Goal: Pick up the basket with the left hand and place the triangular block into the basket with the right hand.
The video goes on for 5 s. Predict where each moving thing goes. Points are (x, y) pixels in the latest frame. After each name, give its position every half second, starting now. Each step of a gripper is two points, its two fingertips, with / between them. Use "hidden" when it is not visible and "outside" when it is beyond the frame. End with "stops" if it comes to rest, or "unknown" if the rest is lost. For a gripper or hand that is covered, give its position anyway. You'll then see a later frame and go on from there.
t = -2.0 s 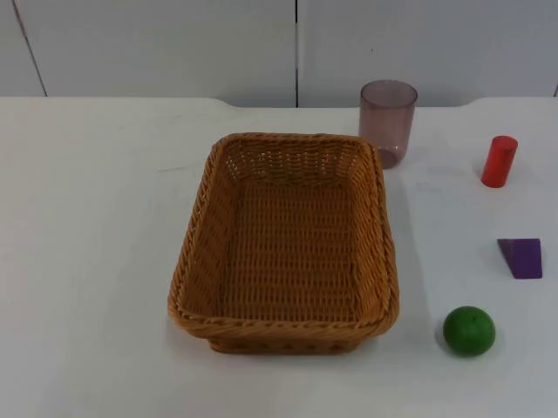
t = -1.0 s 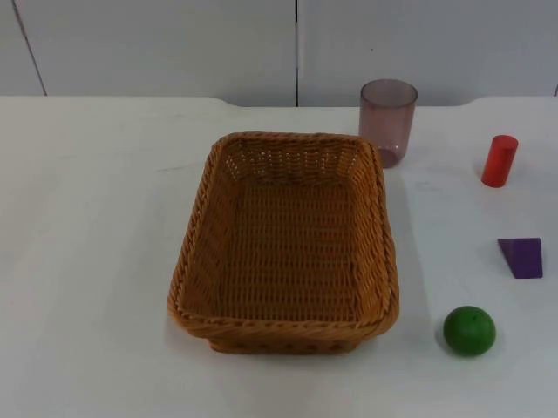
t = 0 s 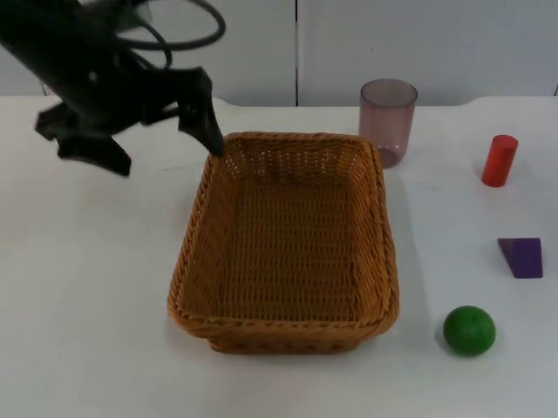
brown wicker basket: (286, 243) (286, 243) (286, 243) (287, 243) (291, 241) (283, 185) (241, 117) (237, 91) (258, 91) (268, 89) (269, 87)
robot's left gripper: (138, 159)/(210, 143) (186, 230)/(257, 219) (183, 246)/(255, 238) (200, 256)/(235, 252) (215, 255)/(226, 253) (210, 206)/(221, 204) (136, 105)/(148, 98) (149, 103)/(160, 96) (173, 102)/(184, 96) (179, 99)/(191, 93) (179, 93)/(191, 87)
robot's right gripper: outside outside outside outside outside outside outside outside (542, 198)/outside (476, 214)/(551, 221) (484, 232)/outside

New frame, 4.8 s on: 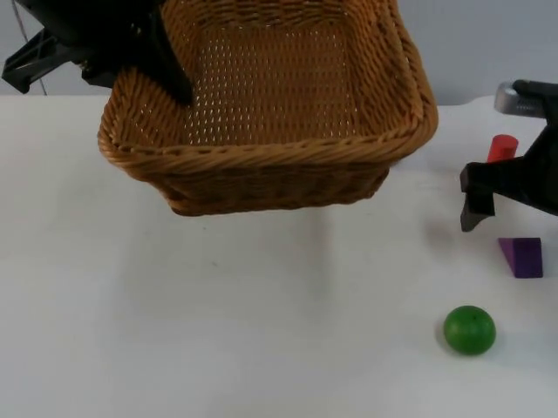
brown wicker basket: (269, 89) (269, 84) (269, 84) (299, 117) (336, 157) (392, 172) (396, 165) (400, 160) (400, 161) (400, 160) (393, 149)
purple triangular block: (522, 257) (522, 257) (525, 258) hidden hidden hidden hidden (411, 133) (408, 150) (404, 149) (395, 142)
robot's left gripper: (179, 98)/(191, 92) (180, 93)/(191, 86) (180, 93)/(191, 87) (179, 97)/(191, 91) (222, 146)/(234, 141) (291, 168)/(304, 163) (295, 166)/(307, 161) (297, 160)/(310, 154) (297, 161)/(310, 156) (299, 160)/(311, 155) (297, 151)/(309, 146)
robot's right gripper: (481, 229)/(556, 238) (488, 257)/outside (517, 266)/(544, 266) (554, 232)/outside outside outside (424, 84)/(454, 80) (413, 135)/(440, 127) (386, 138)/(460, 117) outside outside

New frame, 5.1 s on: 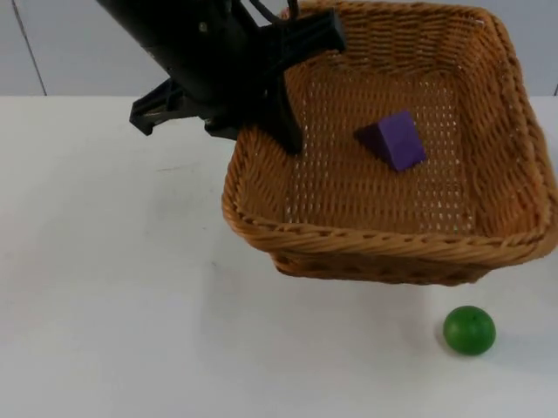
brown wicker basket: (390, 146) (308, 139) (309, 176) (308, 200) (302, 202) (300, 225) (293, 245) stops
purple triangular block: (392, 140) (317, 139) (317, 177) (314, 199) (306, 199) (305, 222) (301, 243) (298, 251) stops
robot's left gripper: (290, 145)/(302, 141) (226, 135)/(237, 132) (241, 209)/(251, 206) (235, 212)/(245, 208) (227, 228)/(235, 223) (229, 247)/(238, 243) (218, 260)/(239, 250) (202, 257)/(268, 225) (92, 138)/(176, 127) outside outside

